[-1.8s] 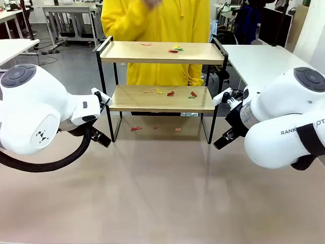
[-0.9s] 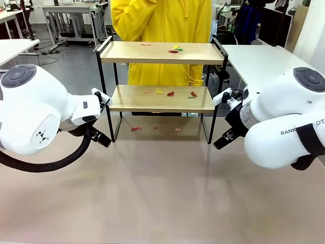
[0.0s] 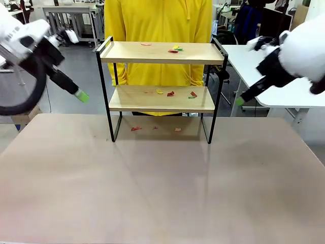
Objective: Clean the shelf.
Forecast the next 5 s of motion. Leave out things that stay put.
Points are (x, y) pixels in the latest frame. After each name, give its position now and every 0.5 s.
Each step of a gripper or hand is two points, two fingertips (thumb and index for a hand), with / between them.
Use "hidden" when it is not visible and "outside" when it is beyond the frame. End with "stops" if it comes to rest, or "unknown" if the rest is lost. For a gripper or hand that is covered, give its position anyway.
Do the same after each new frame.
robot's left gripper: (87, 100)/(80, 93) (65, 102)/(73, 92) (67, 100)/(74, 90) (67, 89)/(76, 83) (54, 90)/(64, 82) (50, 98)/(61, 87) (48, 95)/(58, 84) (46, 92)/(55, 81) stops
robot's right gripper: (251, 94)/(237, 103) (257, 99)/(255, 111) (256, 99)/(255, 111) (254, 88)/(256, 96) (255, 92)/(260, 100) (257, 92)/(263, 101) (260, 88)/(265, 96) (262, 85)/(266, 93) stops

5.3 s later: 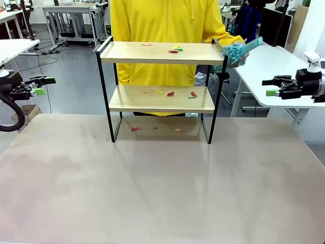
turquoise microfiber duster: (237, 54) (245, 51) (245, 55) (241, 56) (240, 57) (240, 57) (239, 58) (239, 59) stops
hand on the right: (235, 47)/(241, 62) (244, 44)/(249, 57) (244, 47)/(249, 60) (240, 47)/(246, 63) (238, 47)/(244, 65) (237, 48)/(243, 66) (236, 48)/(243, 67) (236, 49)/(242, 69) stops
robot's right gripper: (262, 84)/(266, 93) (262, 84)/(266, 93) (262, 84)/(266, 93) (262, 84)/(266, 93) (262, 84)/(266, 93) (273, 58)/(273, 63) (279, 33)/(266, 38) (278, 37)/(261, 42) (282, 33)/(262, 37) (278, 43)/(254, 45) (270, 57)/(245, 58)

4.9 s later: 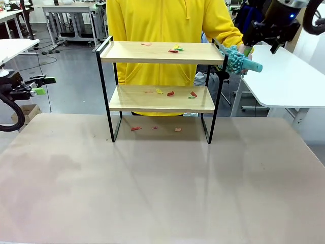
turquoise microfiber duster: (239, 61) (239, 61) (239, 62) (239, 63) (238, 61) (237, 62) (236, 64) (236, 64) (277, 69) (296, 107) (285, 127)
robot's right gripper: (270, 54)/(245, 56) (269, 67)/(244, 68) (257, 75)/(252, 75) (255, 76)/(248, 76) (252, 71)/(249, 71) (252, 72)/(248, 72) (252, 73)/(248, 73) (252, 73)/(248, 73) (309, 71)/(305, 71) outside outside

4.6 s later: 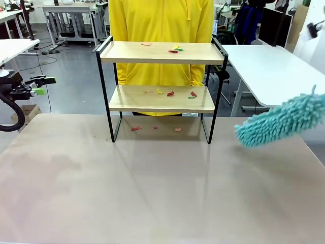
turquoise microfiber duster: (300, 115) (281, 130) (263, 146) (252, 155) (252, 155) (252, 156) (252, 156) (252, 155) (250, 153) (217, 113) (170, 68)
hand on the left: outside outside outside outside outside (182, 33)/(189, 34) (188, 41)/(194, 44) (188, 41)/(195, 44) (190, 42)/(196, 45) (190, 42)/(196, 45) (191, 38)/(197, 40)
robot's right gripper: outside outside (310, 127)/(312, 129) (309, 127)/(310, 128) (309, 127)/(310, 128) (309, 127)/(310, 128) (309, 127)/(310, 128) (309, 127)/(310, 128) (308, 126)/(310, 128) (276, 98)/(276, 99) (216, 69)/(213, 69)

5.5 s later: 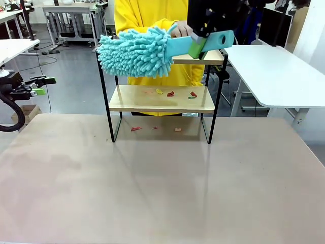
turquoise microfiber duster: (156, 50) (141, 41) (123, 3) (119, 13) (120, 27) (118, 42) (118, 43) (143, 43) (182, 42) (215, 44) (217, 43)
pink paper scrap: hidden hidden (146, 44) (146, 44) (146, 44) (146, 44) (146, 44) hidden hidden hidden (232, 139)
yellow paper scrap: hidden hidden (176, 47) (176, 47) (176, 47) (176, 47) (176, 47) (180, 47) (187, 47) hidden (236, 132)
red paper scrap: hidden (173, 51) (173, 51) (173, 51) (173, 51) (173, 51) (173, 51) (179, 51) (187, 51) hidden (198, 100)
green paper scrap: hidden hidden (179, 49) (179, 49) (179, 49) (179, 49) (179, 49) (183, 49) (187, 49) hidden hidden
hand on the left: (190, 40)/(196, 42) outside (189, 39)/(194, 40) (150, 89)/(146, 94) outside outside outside outside outside outside outside
robot's right gripper: (197, 57)/(193, 56) (177, 46)/(172, 46) (136, 9)/(130, 7) (121, 23)/(115, 22) (119, 38)/(114, 37) (116, 54)/(111, 53) (116, 56)/(111, 54) (142, 55)/(137, 54) (186, 57)/(181, 56) (227, 64)/(223, 63) (229, 61)/(224, 60)

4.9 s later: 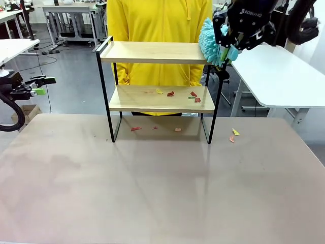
turquoise microfiber duster: (216, 44) (220, 42) (223, 41) (227, 40) (236, 112) (249, 165) (251, 176) stops
robot's right gripper: (228, 61)/(223, 59) (230, 62)/(226, 61) (247, 47)/(242, 46) (276, 52)/(273, 51) (311, 113)/(311, 114) (321, 158)/(322, 160) (323, 169)/(324, 171) stops

